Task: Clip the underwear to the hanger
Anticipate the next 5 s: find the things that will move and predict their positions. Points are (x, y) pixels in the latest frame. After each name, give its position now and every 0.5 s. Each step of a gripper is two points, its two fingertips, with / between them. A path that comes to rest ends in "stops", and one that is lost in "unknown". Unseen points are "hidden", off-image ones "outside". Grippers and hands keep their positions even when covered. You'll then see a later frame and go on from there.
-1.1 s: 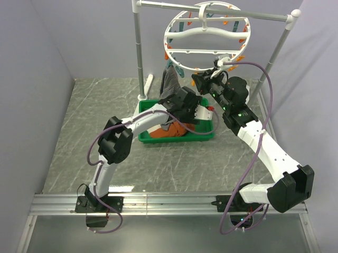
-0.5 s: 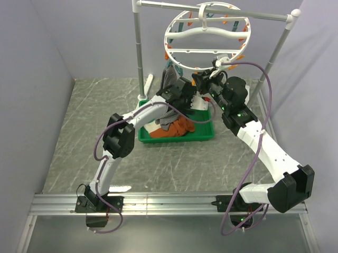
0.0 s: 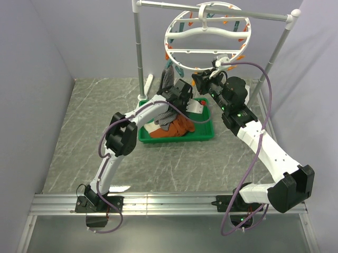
white round clip hanger: (208, 36) (207, 36) (206, 36) (204, 37) (203, 37) (196, 38) (194, 38) (193, 37) (191, 36) stops
robot's left gripper: (178, 98)/(176, 109) (179, 109)/(179, 109) (169, 110)/(169, 110) (162, 117)/(162, 117) (170, 100)/(170, 100) (175, 99)/(175, 99) (180, 99)/(180, 99) (184, 99)/(184, 99) (186, 97)/(186, 97) stops

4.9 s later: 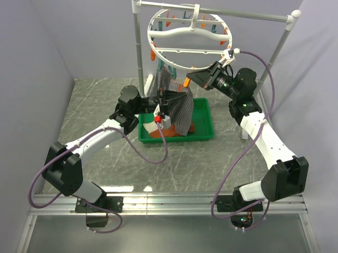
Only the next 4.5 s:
gray striped underwear: (173, 100) (173, 98) (174, 97) (175, 97) (176, 96) (177, 96) (180, 95) (187, 96) (183, 94) (184, 94)
white round clip hanger: (190, 37) (189, 37) (189, 37) (189, 37) (190, 36) (194, 36) (200, 35) (209, 34) stops
orange clip: (188, 81) (188, 81) (187, 81) (187, 81) (187, 80) (188, 79) (194, 81) (202, 81) (198, 79) (197, 80)
robot's left gripper: (186, 95)/(186, 95) (186, 93)/(186, 93) (187, 90)/(187, 90) (188, 90)/(188, 90) (189, 90)/(189, 90) (190, 88)/(190, 89) (187, 92)/(186, 107) (169, 103)/(172, 125) (146, 111)/(158, 125) (119, 103)/(135, 105)
robot's right gripper: (188, 74)/(188, 74) (187, 75)/(188, 75) (187, 75)/(188, 75) (187, 75)/(188, 75) (186, 75)/(188, 76) (184, 76)/(189, 78) (189, 79)/(196, 82) (195, 88)/(204, 89) (199, 100)/(211, 95) (219, 111)/(235, 106)

